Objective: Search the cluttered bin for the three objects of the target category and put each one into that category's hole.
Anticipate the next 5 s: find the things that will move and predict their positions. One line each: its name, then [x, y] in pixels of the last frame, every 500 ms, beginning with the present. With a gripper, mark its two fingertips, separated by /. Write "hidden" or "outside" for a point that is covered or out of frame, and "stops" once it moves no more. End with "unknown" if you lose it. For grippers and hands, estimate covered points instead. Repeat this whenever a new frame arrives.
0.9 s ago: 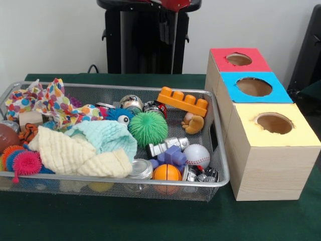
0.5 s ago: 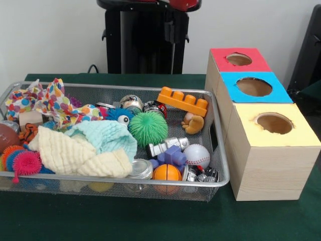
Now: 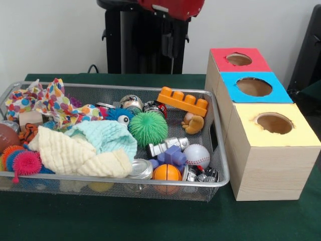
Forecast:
gripper: [163, 55]/[163, 55] [134, 79]/[134, 79] [101, 94]/[101, 94] [90, 105]/[90, 105] [103, 131]/[103, 131] [121, 155]/[121, 155] [106, 182]/[106, 182] [92, 190]/[92, 190] [103, 156]/[103, 156] [111, 127]/[111, 127] [98, 129]/[98, 129]

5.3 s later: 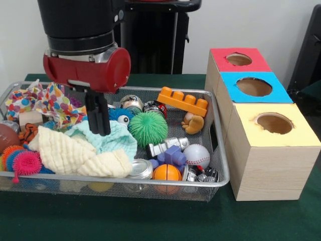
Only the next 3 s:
gripper: [94, 134]/[94, 134] [96, 147]/[96, 147] [101, 157]/[101, 157] [110, 160]/[110, 160] [121, 160]/[121, 160] [127, 161]/[127, 161] [115, 165]/[115, 165]

